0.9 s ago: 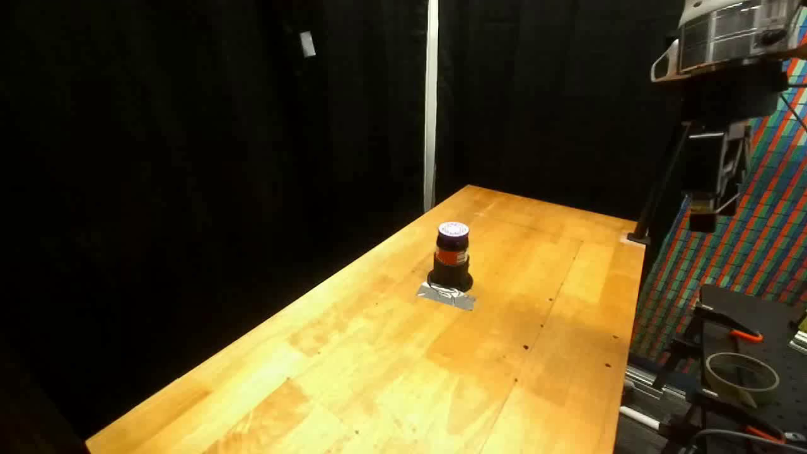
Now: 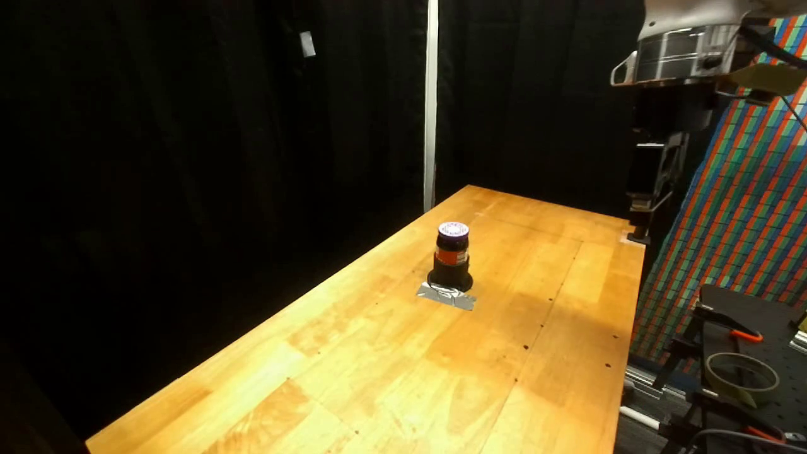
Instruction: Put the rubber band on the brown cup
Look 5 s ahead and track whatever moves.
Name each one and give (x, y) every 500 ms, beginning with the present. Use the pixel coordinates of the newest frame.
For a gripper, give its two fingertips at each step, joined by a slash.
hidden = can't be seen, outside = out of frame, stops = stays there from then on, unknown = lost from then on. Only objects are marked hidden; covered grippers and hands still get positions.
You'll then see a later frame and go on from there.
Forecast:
rubber band: (649, 203) (568, 202) (486, 202) (449, 209) (441, 220) (444, 228) (448, 232) (456, 236) (462, 239) (465, 243) (471, 243)
gripper: (658, 209)/(642, 225) (552, 194)/(537, 211) (485, 199)/(470, 215) (456, 211)/(443, 226) (449, 222)/(436, 236) (453, 231)/(440, 246) (458, 235)/(446, 250) (469, 236)/(458, 252) (484, 240)/(474, 258) (488, 251)/(481, 264) (495, 260)/(492, 264)

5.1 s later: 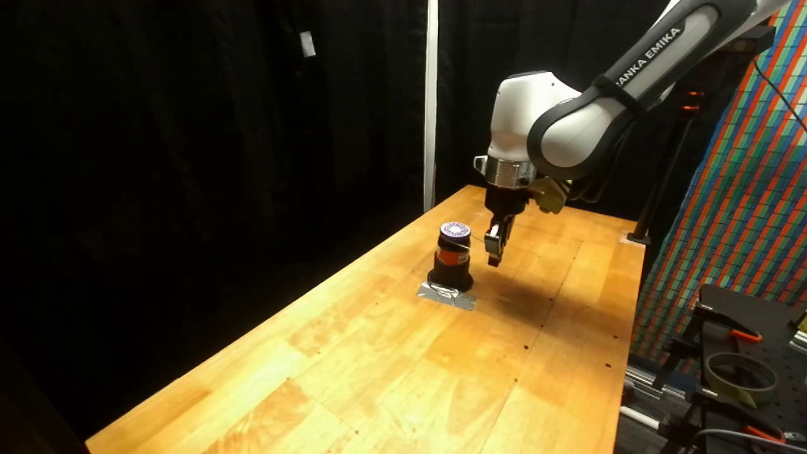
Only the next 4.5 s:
rubber band: (472, 243) (476, 242) (478, 242) (477, 241) (477, 241) (463, 253) (449, 265) stops
gripper: (495, 261)/(493, 265) (498, 262)/(495, 266) (502, 250)/(499, 254) (505, 248)/(502, 252) (508, 249)/(504, 253) (508, 245)/(505, 249) (509, 239)/(506, 243) (518, 250)/(514, 254) (553, 280)/(550, 284) (597, 297)/(595, 303)

